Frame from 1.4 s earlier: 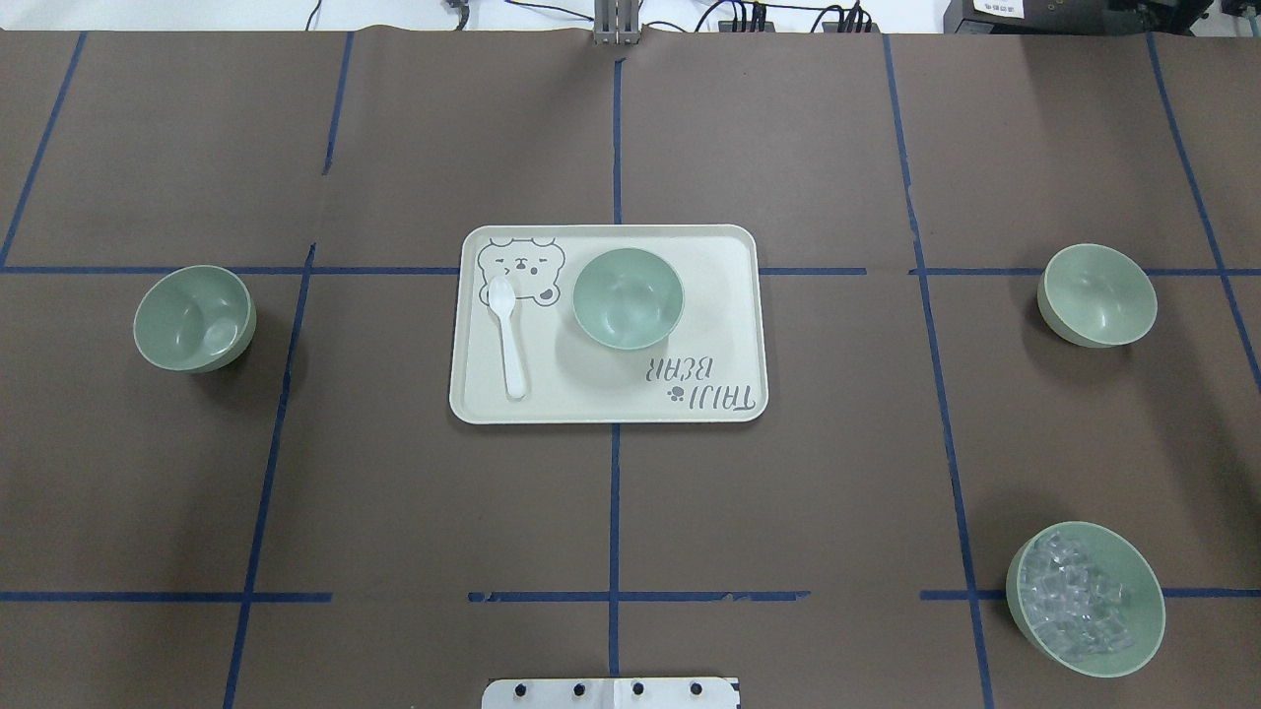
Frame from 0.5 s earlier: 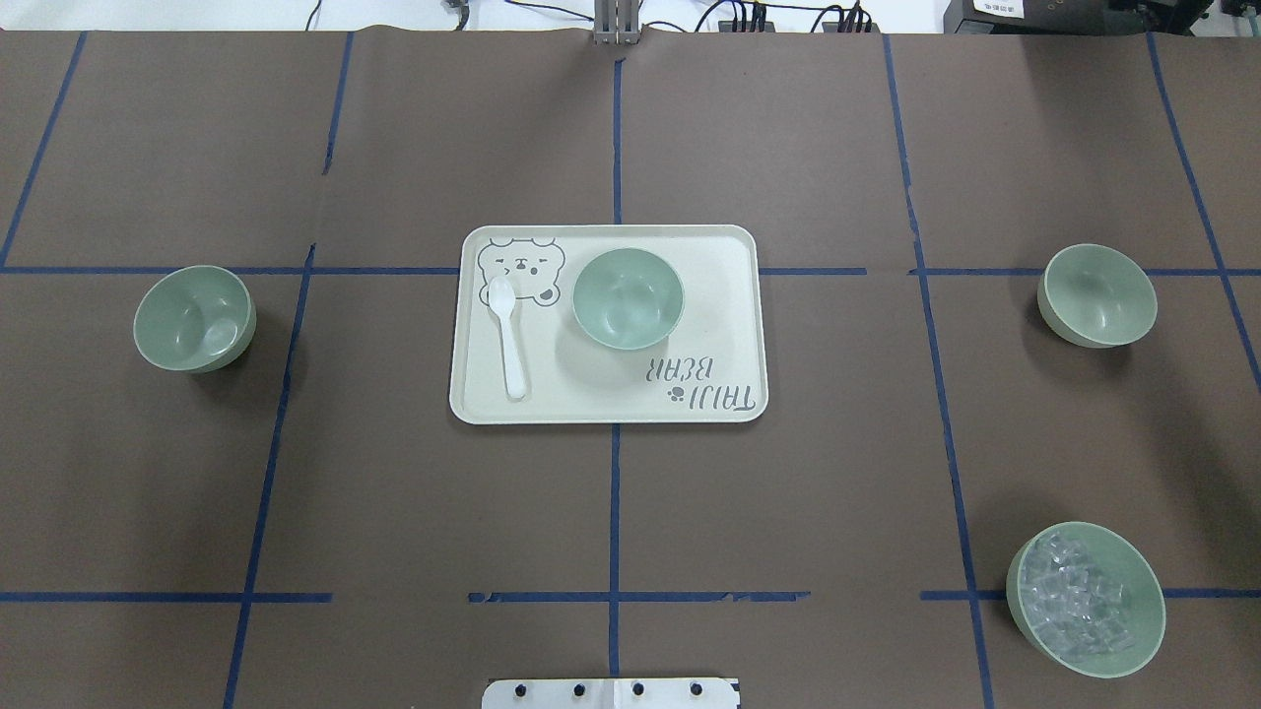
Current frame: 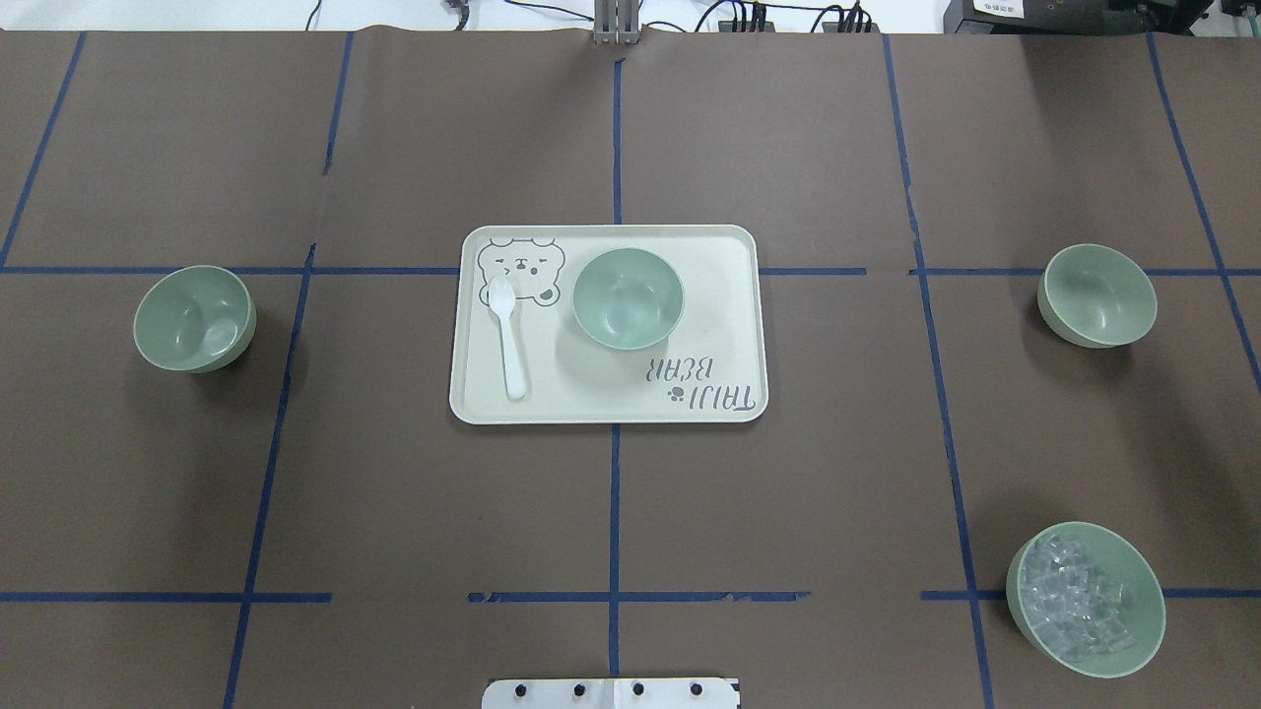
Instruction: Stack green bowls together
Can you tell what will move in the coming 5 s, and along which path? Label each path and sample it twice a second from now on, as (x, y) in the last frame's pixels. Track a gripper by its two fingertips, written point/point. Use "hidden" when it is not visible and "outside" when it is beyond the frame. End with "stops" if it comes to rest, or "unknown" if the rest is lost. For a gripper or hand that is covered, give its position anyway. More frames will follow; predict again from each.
green bowl: (195, 319) (195, 319) (195, 319) (195, 319) (225, 304) (265, 289) (436, 276) (607, 263) (638, 276) (637, 285) (633, 293)
robot's left gripper: outside outside (49, 252)/(120, 252) (118, 296)/(182, 294) (163, 314)/(171, 314) (211, 283)/(215, 283) (384, 209)/(388, 209) (560, 263)/(564, 262) (589, 283)/(593, 282) (584, 290)/(587, 289) (570, 293)/(593, 288)
robot's right gripper: outside (1251, 202)/outside stops

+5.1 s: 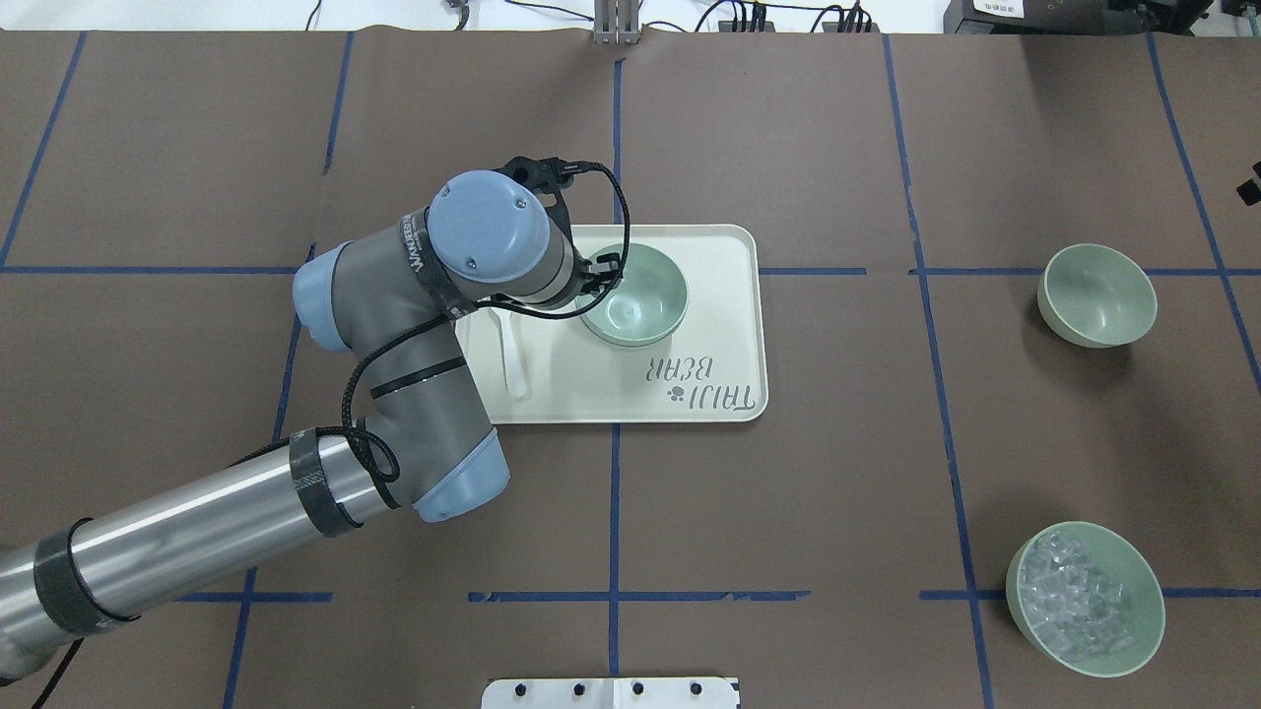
green bowl: (1097, 295) (1097, 295) (1097, 295) (1097, 295) (1097, 295) (1097, 295) (1074, 287) (983, 252) (861, 225) (674, 257) (632, 288)
robot's left gripper: (563, 291)/(594, 285) (419, 217)/(494, 217) (33, 134)/(109, 164) outside outside outside outside outside outside outside outside
robot's right gripper: (1247, 196)/outside (1241, 197)/outside (1234, 219)/outside (1184, 251)/(1258, 239) (1154, 267)/(1223, 257) (1116, 293)/(1175, 280) (1125, 299)/(1145, 295) (1069, 259)/(1072, 259) (907, 226)/(911, 226) (731, 261)/(735, 261) (688, 293)/(691, 293)

